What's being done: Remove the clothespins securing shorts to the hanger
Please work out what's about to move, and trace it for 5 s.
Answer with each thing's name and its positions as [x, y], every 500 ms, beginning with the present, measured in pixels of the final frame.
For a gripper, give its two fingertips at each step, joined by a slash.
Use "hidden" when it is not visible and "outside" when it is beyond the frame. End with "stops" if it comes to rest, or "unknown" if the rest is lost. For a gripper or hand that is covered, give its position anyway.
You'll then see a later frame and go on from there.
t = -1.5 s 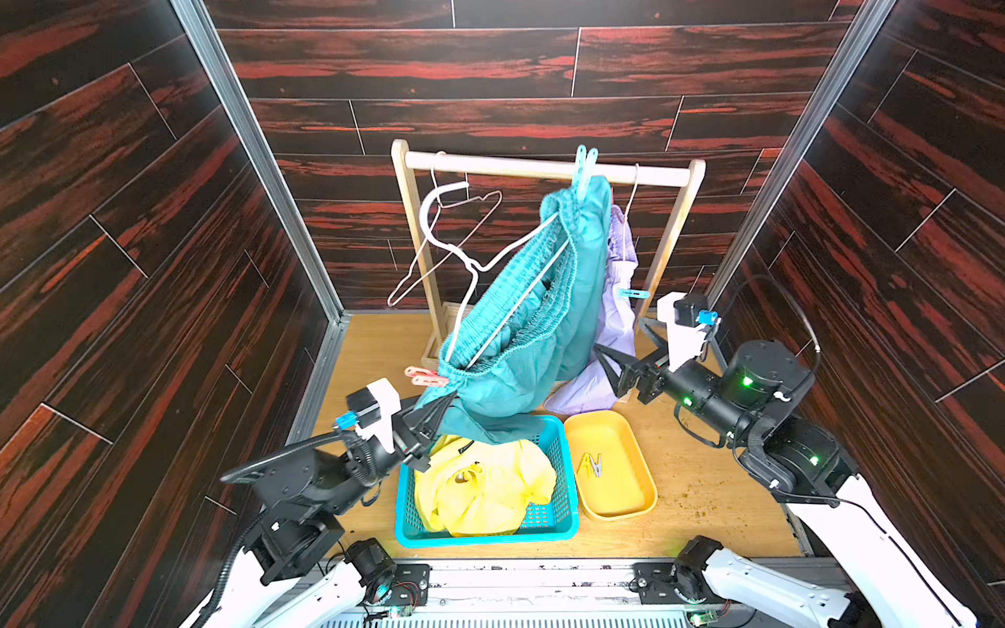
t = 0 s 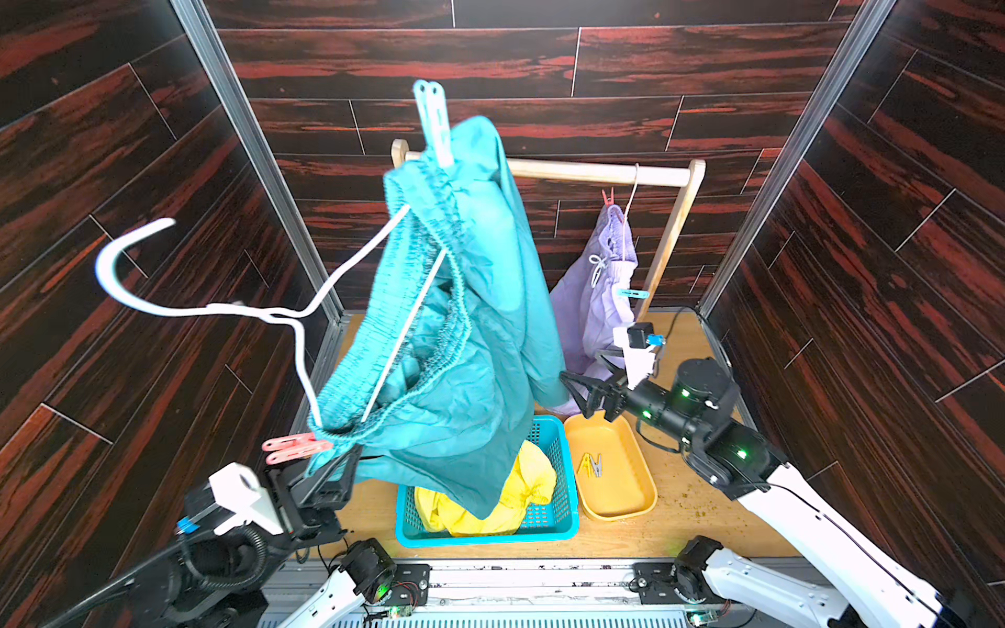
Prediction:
teal shorts: [452, 341] [464, 353] [477, 365] [486, 385] [495, 407] [491, 420] [490, 432] [491, 426] [492, 415] [492, 404] [493, 406]
white wire hanger: [322, 309] [349, 316] [376, 324] [416, 333] [458, 343] [458, 354] [455, 359] [462, 342] [469, 323] [475, 315] [488, 328]
light teal clothespin: [435, 122] [468, 142] [501, 162] [524, 201] [544, 244] [524, 264] [508, 286] [506, 276] [507, 257] [517, 242] [541, 253]
pink clothespin: [297, 447] [315, 448] [333, 449] [363, 441] [397, 432] [396, 435] [402, 434] [415, 412] [426, 389] [429, 383] [432, 398]
robot's left gripper: [360, 438]/[361, 441] [333, 461]/[335, 465] [376, 450]/[377, 453] [422, 436]/[423, 439] [432, 439]/[434, 441] [426, 448]/[428, 450] [427, 452]/[429, 454] [425, 429]/[427, 431] [427, 401]/[429, 402] [424, 385]/[426, 387] [437, 406]/[439, 408]
robot's right gripper: [561, 375]/[594, 353] [548, 363]/[577, 339] [508, 397]/[525, 370] [506, 427]/[525, 402] [510, 429]/[535, 409] [515, 440]/[542, 422] [520, 445]/[548, 429] [552, 443]/[586, 427] [550, 448]/[580, 423] [505, 498]/[520, 455] [471, 495]/[492, 462]

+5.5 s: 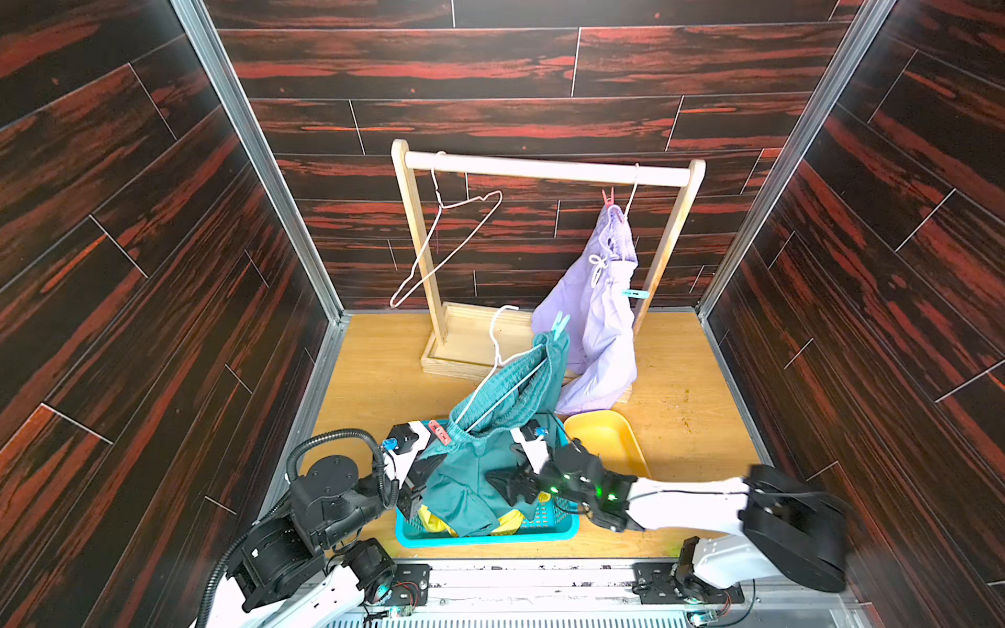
white wire hanger: [501, 380] [490, 383] [498, 374] [506, 375] [514, 376] [517, 377] [518, 379] [520, 380] [520, 380] [522, 382] [526, 386]
light teal clothespin: [559, 327] [543, 330] [551, 319] [563, 319] [575, 320] [582, 323] [589, 327] [594, 330] [595, 330] [594, 325] [592, 318]
robot's right gripper: [486, 475]/[510, 448] [559, 391]/[583, 365] [565, 336]/[575, 323] [585, 313]/[591, 304] [585, 306]/[586, 294] [586, 313]/[584, 297] [591, 316]/[583, 295] [591, 315]/[583, 297] [588, 313]/[582, 301] [583, 309]/[582, 306] [582, 296]/[581, 294]

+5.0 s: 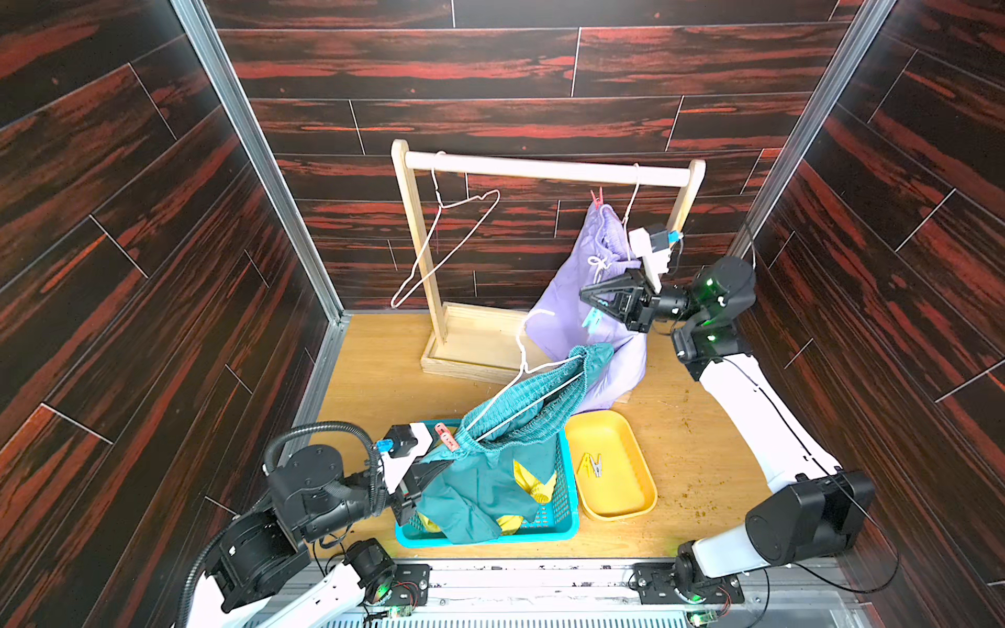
teal shorts: [506, 449] [502, 436] [495, 416] [495, 414] [495, 414] [495, 414] [495, 415] [496, 416] stops
white wire hanger: [526, 386] [513, 366] [494, 338] [494, 334] [497, 334] [498, 334] [500, 335] [502, 337] [503, 337] [511, 336] [513, 336]
light teal clothespin: [592, 317] [594, 331] [598, 355] [604, 388] [607, 420] [601, 444] stops
pink clothespin: [448, 436] [441, 421] [430, 403] [432, 399] [435, 397] [436, 397] [439, 397] [441, 399] [440, 399] [448, 396] [450, 396]
robot's left gripper: [454, 456]/[455, 458] [442, 433]/[444, 435] [440, 416]/[441, 418] [441, 414]/[443, 416] [445, 413]/[447, 415] [446, 413]/[448, 415] [447, 413]/[449, 415] [448, 414]/[450, 416] [447, 416]/[449, 418] [456, 414]/[458, 415] [459, 413]/[460, 415]
robot's right gripper: [582, 295]/[581, 292] [596, 284]/[598, 282] [601, 322]/[603, 320] [595, 366]/[598, 364] [598, 397]/[601, 396] [592, 426]/[595, 426] [586, 432]/[597, 432] [578, 427]/[598, 422] [554, 366]/[597, 346] [528, 319]/[567, 284] [510, 322]/[536, 290]

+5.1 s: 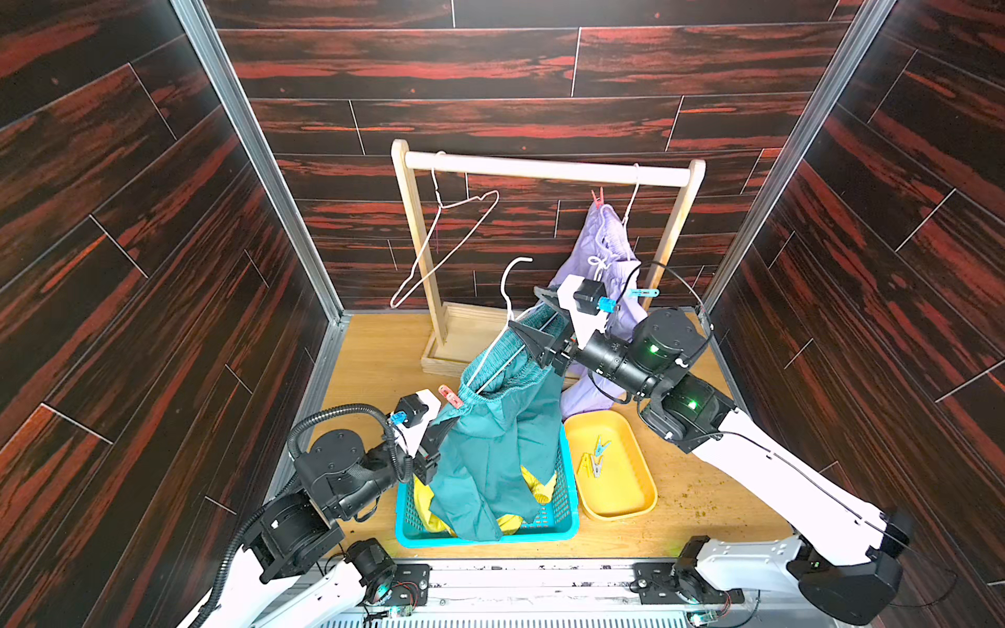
teal shorts: [502, 419] [504, 421] [503, 422] [494, 436] [494, 438] [498, 447] stops
white wire hanger: [513, 336] [518, 336] [517, 335] [507, 356] [532, 363] [544, 377] [545, 388] [545, 388] [546, 391] [544, 386] [531, 384]
pink clothespin: [451, 396] [454, 395] [453, 391] [435, 377] [450, 369] [465, 398] [472, 422] [473, 422] [474, 424] [473, 418] [456, 404]
robot's left gripper: [459, 413]/[461, 415] [462, 411]/[463, 413] [462, 412]/[464, 414] [430, 385]/[471, 427] [431, 381]/[473, 423] [439, 379]/[478, 425] [473, 392]/[496, 437] [475, 400]/[494, 439] [478, 408]/[490, 432] [486, 418]/[488, 422] [447, 383]/[451, 386]
robot's right gripper: [509, 322]/[534, 291] [498, 315]/[515, 288] [495, 310]/[502, 301] [491, 324]/[494, 319] [513, 345]/[514, 342] [533, 377]/[532, 373] [531, 381]/[531, 377] [531, 381]/[530, 378] [534, 384]/[533, 380] [534, 383]/[533, 379] [513, 375]/[513, 371]

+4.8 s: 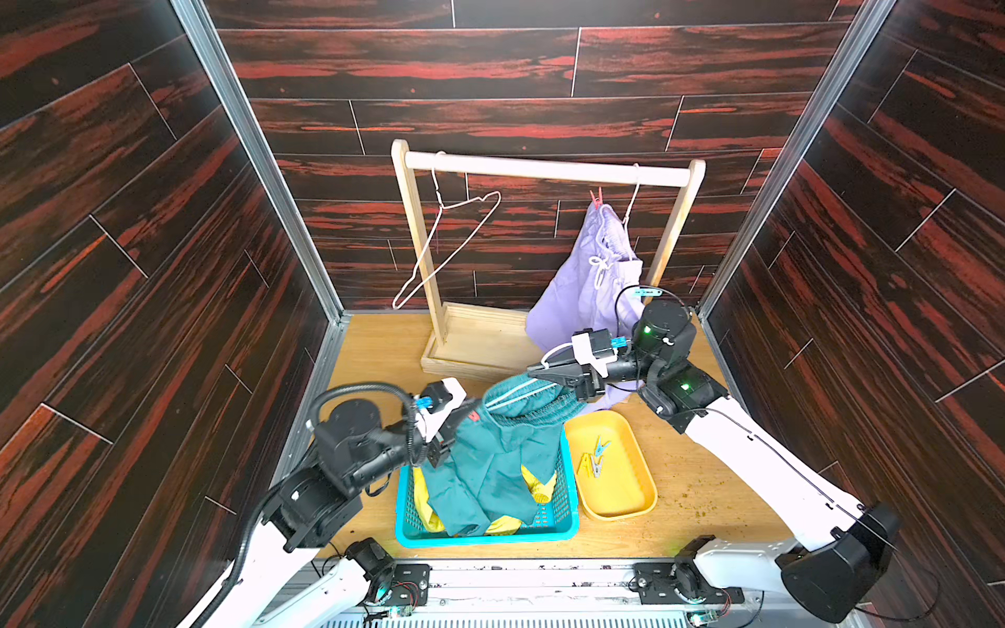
teal shorts: [501, 452] [487, 453] [473, 454] [464, 463] [468, 477] [478, 476] [488, 476] [491, 474] stops
white wire hanger: [543, 383] [512, 385] [479, 387] [455, 403] [462, 434] [481, 431] [500, 428] [507, 427] [506, 425] stops
pink clothespin: [473, 414] [430, 388] [400, 370] [394, 368] [403, 371] [439, 378] [475, 386] [487, 385] [485, 377] [509, 373] [536, 379]
robot's left gripper: [474, 400]/[476, 403] [410, 366]/[414, 368] [395, 359]/[399, 361] [384, 361]/[388, 362] [395, 358]/[399, 360] [418, 358]/[422, 360] [470, 371]/[473, 372] [474, 371]/[476, 372] [469, 367]/[472, 367] [510, 354]/[512, 355] [541, 364]/[542, 365]
robot's right gripper: [528, 374]/[528, 370] [487, 381]/[487, 377] [445, 368]/[445, 364] [412, 379]/[413, 376] [434, 405]/[435, 403] [473, 388]/[474, 387] [478, 397]/[479, 396] [483, 406]/[490, 402] [495, 406]/[512, 395] [540, 373]/[552, 361] [544, 380]/[550, 366]

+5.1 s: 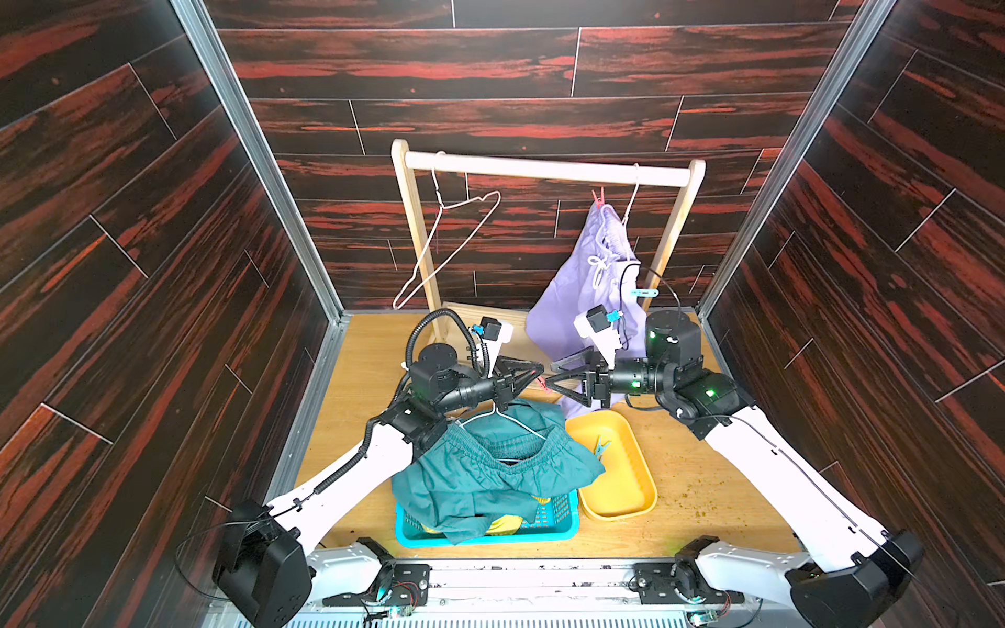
pink clothespin: [542, 380] [542, 383] [543, 389] [543, 394] [543, 394] [542, 394] [539, 394] [540, 388] [580, 394] [620, 400] [627, 435]
robot's left gripper: [541, 366]/[542, 367] [541, 368]/[542, 370] [544, 377]/[545, 379] [543, 378]/[544, 380] [542, 376]/[543, 379] [541, 375]/[542, 378] [527, 356]/[548, 381] [489, 360]/[518, 384] [463, 373]/[500, 381] [467, 378]/[503, 379] [467, 391]/[499, 385]
robot's right gripper: [546, 382]/[552, 367] [547, 388]/[551, 375] [543, 385]/[544, 374] [538, 393]/[538, 383] [536, 394]/[536, 387] [535, 393]/[535, 389] [533, 394]/[533, 389] [535, 386]/[538, 383] [571, 375]/[577, 373] [612, 402]/[619, 403] [622, 432]/[629, 433]

